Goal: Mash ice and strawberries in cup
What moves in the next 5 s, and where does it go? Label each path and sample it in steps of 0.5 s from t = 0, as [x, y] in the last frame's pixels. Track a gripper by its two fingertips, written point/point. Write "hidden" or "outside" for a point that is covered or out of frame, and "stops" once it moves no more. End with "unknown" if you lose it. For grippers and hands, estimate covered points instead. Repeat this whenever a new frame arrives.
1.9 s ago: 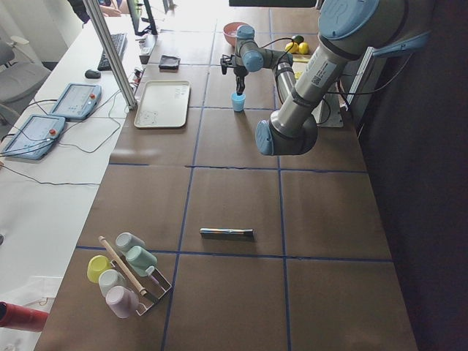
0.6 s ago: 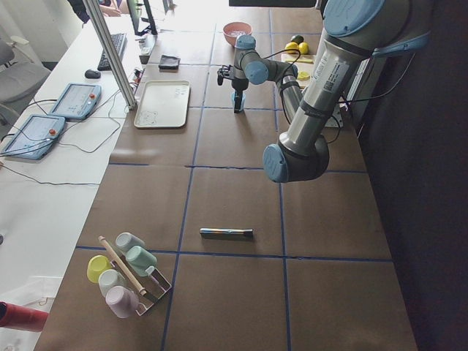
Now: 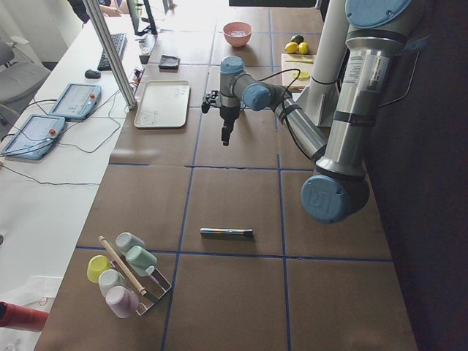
steel muddler with black tip: [227, 233] [227, 233] [227, 233] [227, 233] [227, 233] [227, 233] [227, 232] [226, 232] [213, 200] [198, 162] [201, 128]
robot's left gripper: [226, 145]/[230, 130] [218, 186]/[225, 168] [208, 229]/[214, 208] [206, 243]/[210, 221] [210, 243]/[214, 222] [212, 242]/[217, 222] [212, 240]/[217, 221] [214, 234]/[215, 228] [205, 213]/[207, 207] [188, 165]/[193, 161] [184, 115]/[189, 112]

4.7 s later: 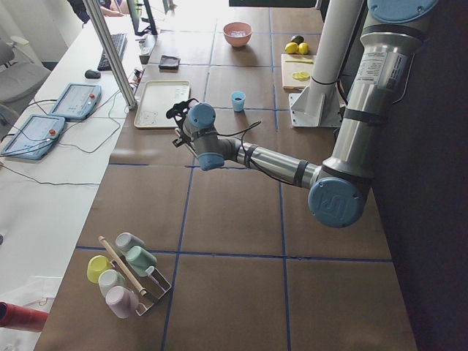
steel muddler with black tip: [192, 148] [205, 117] [218, 85] [225, 77] [230, 77] [235, 76] [236, 79] [236, 83] [234, 78] [231, 71] [229, 86]
robot's left gripper: [183, 144]/[188, 140] [189, 100]/[195, 98] [209, 68]/[215, 66] [219, 51]/[224, 50] [232, 59]/[237, 57] [233, 67]/[238, 65] [230, 68]/[234, 67] [231, 77]/[235, 75] [228, 67]/[233, 66] [225, 59]/[230, 58] [218, 67]/[223, 65]

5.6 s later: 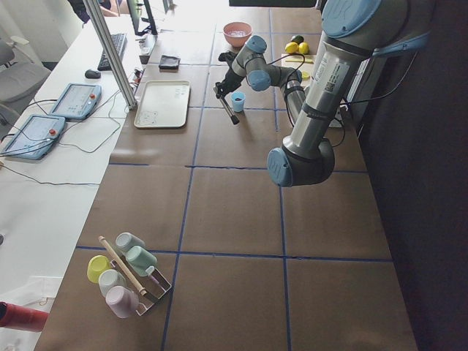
steel muddler with black tip: [226, 105] [224, 127] [222, 149] [221, 174] [224, 205] [225, 228] [226, 231] [226, 233] stops
robot's left gripper: [217, 97]/[221, 97] [206, 124]/[210, 122] [203, 149]/[204, 145] [210, 179]/[210, 174] [213, 212]/[213, 206] [213, 234]/[214, 228] [213, 238]/[214, 229] [211, 237]/[214, 217] [202, 242]/[207, 219] [204, 255]/[209, 228] [208, 253]/[212, 226]

